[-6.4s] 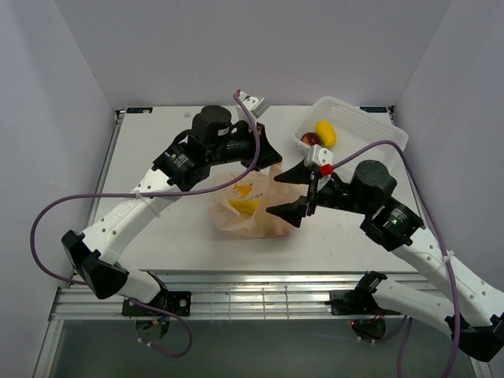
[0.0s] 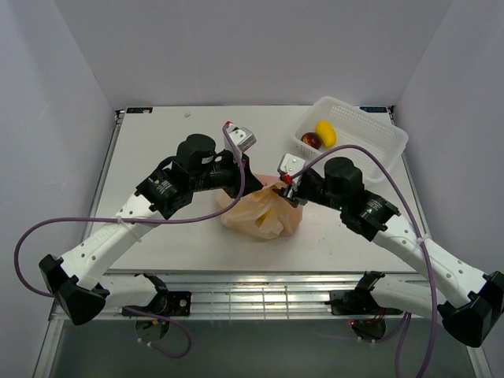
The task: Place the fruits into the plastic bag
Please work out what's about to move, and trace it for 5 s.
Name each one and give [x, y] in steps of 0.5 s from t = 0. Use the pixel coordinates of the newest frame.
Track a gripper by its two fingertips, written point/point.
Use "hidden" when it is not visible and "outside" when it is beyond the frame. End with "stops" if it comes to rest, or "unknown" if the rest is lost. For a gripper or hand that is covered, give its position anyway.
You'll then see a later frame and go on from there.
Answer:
robot's left gripper: [263, 185]/[263, 185] [264, 180]/[264, 180] [255, 179]/[271, 193] [236, 161]/[259, 175] [267, 164]/[267, 164] [280, 141]/[289, 151] [248, 139]/[269, 160] [263, 171]/[277, 189] [272, 178]/[277, 186] [259, 163]/[276, 181] [274, 178]/[280, 192]
robot's right gripper: [272, 189]/[279, 174] [272, 184]/[272, 184] [275, 178]/[276, 177] [277, 182]/[277, 181] [276, 185]/[276, 185] [274, 182]/[274, 182] [279, 185]/[279, 185] [278, 188]/[278, 188] [278, 190]/[278, 190] [278, 191]/[279, 191] [282, 187]/[282, 187]

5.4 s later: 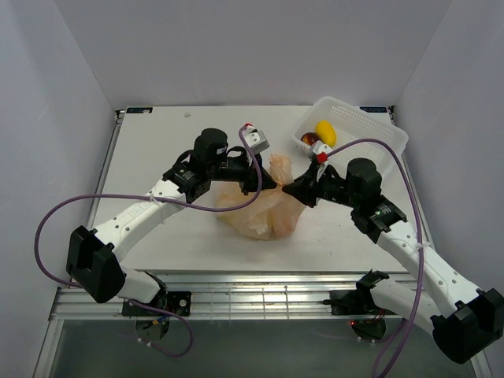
robot's left gripper: [277, 185]/[277, 185] [277, 184]/[277, 184] [272, 173]/[281, 192] [276, 148]/[288, 162] [286, 155]/[286, 155] [279, 148]/[285, 157] [253, 149]/[269, 171] [262, 161]/[274, 186] [262, 169]/[262, 169] [252, 156]/[255, 160] [254, 158]/[257, 161]
robot's right gripper: [282, 188]/[283, 186] [274, 198]/[283, 181] [275, 187]/[275, 187] [275, 190]/[275, 189] [275, 187]/[276, 187] [276, 184]/[276, 184] [278, 178]/[278, 178] [274, 176]/[275, 176] [274, 174]/[274, 174] [275, 171]/[276, 171] [275, 168]/[275, 168]

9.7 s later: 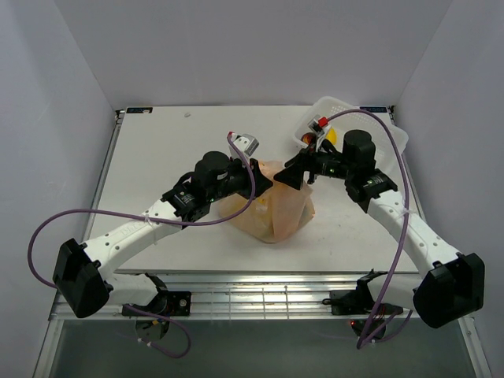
robot's left gripper: [269, 181]/[272, 183] [265, 178]/[276, 184] [251, 159]/[271, 178] [271, 177]/[277, 191] [272, 183]/[272, 183] [273, 184]/[273, 184] [272, 191]/[272, 191] [272, 193]/[272, 193] [270, 184]/[270, 184] [271, 185]/[271, 185] [271, 190]/[271, 190]
robot's right gripper: [274, 176]/[284, 164] [278, 178]/[278, 177] [275, 179]/[276, 179] [275, 183]/[275, 182] [275, 182]/[276, 178] [277, 182]/[283, 169] [266, 182]/[271, 170] [268, 187]/[272, 177] [283, 180]/[292, 167] [282, 198]/[286, 192] [281, 188]/[285, 183]

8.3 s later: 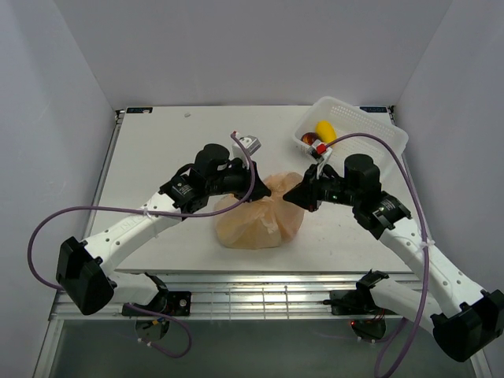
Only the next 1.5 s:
robot's left gripper: [270, 192]/[270, 192] [271, 194]/[271, 194] [271, 200]/[271, 200] [272, 202]/[272, 202]
robot's right gripper: [283, 196]/[283, 196] [285, 199]/[288, 195] [275, 185]/[281, 163] [269, 198]/[270, 180]

